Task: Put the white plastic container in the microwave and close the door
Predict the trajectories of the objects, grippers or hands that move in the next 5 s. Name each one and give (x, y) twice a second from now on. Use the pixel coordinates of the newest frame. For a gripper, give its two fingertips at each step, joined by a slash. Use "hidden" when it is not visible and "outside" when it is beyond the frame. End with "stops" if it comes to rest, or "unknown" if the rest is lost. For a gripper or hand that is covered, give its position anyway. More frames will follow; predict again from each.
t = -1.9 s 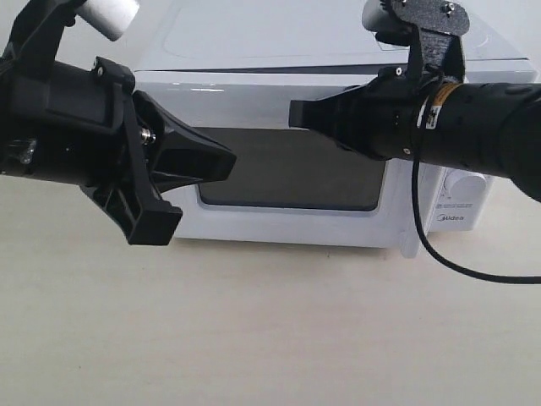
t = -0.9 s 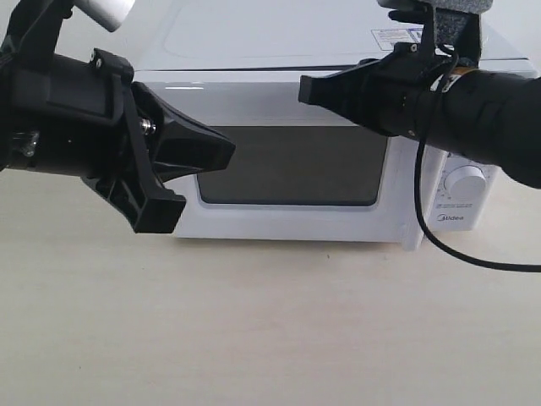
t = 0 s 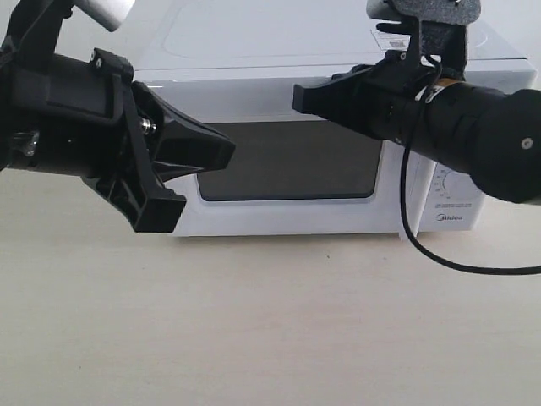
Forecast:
robot's left gripper: (233, 154)/(235, 157) (232, 147)/(234, 149) (235, 133)/(237, 135) (236, 139)/(239, 141) (188, 67)/(191, 70) outside outside outside outside outside outside
robot's right gripper: (343, 87)/(343, 87) (344, 95)/(345, 95) (366, 53)/(366, 53) (368, 50)/(368, 50) stops

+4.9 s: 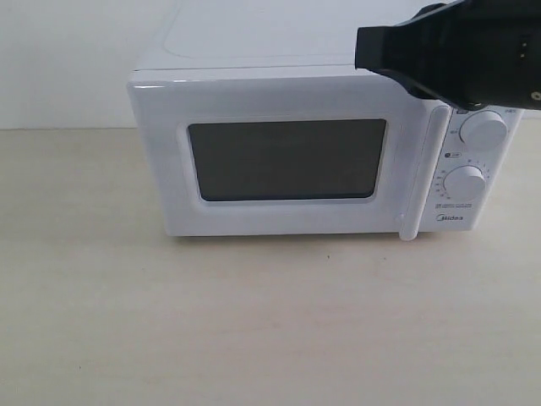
robot's right gripper: (369, 49)/(369, 49) (369, 49)/(369, 49) (369, 49)/(369, 49) (369, 48)/(369, 48) outside outside outside outside outside outside outside

